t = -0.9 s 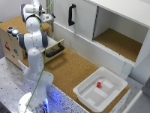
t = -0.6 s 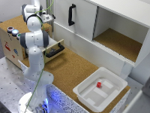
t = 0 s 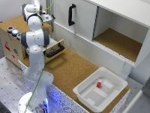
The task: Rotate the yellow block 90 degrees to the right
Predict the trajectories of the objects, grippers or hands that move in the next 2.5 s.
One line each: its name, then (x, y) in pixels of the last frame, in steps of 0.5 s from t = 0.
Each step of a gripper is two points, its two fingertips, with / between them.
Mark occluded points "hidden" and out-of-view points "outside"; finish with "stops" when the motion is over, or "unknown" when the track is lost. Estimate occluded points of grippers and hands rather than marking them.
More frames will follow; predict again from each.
gripper: (40, 25)/(36, 26) (38, 23)/(36, 24) (38, 23)/(35, 24) (36, 25)/(33, 24) (37, 26)/(34, 25) (38, 25)/(36, 24)

